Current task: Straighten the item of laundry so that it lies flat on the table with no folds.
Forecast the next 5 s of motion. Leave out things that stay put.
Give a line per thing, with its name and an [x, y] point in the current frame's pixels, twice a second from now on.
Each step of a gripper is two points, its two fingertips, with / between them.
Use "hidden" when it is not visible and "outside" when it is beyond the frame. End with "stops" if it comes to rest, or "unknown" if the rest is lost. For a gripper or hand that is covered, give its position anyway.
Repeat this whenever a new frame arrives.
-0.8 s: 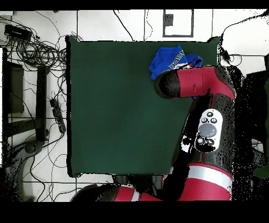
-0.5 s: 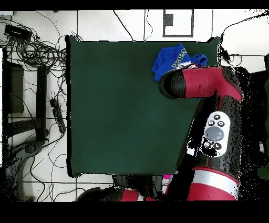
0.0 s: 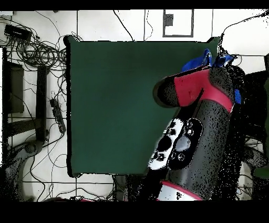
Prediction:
blue garment: [210, 75] [218, 70] [224, 80] [221, 87] [209, 90] [196, 94] [183, 91] [168, 86] [156, 85] [145, 85] [136, 88]
gripper: [224, 77]/[224, 77] [232, 70]/[232, 70] [238, 80]/[238, 80] [239, 90]/[239, 90] [218, 94]/[218, 94] [205, 94]/[205, 94] [190, 87]/[190, 87] [174, 81]/[174, 81] [161, 79]/[161, 79] [150, 79]/[150, 79] [140, 83]/[140, 83]

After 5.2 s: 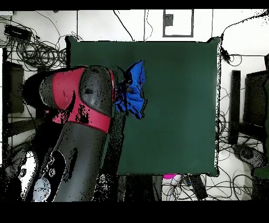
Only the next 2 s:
blue garment: [131, 90] [125, 95] [120, 99] [122, 97] [128, 93]
gripper: [134, 85]/[134, 85] [121, 94]/[121, 94] [113, 97]/[113, 97] [115, 94]/[115, 94] [136, 82]/[136, 82]

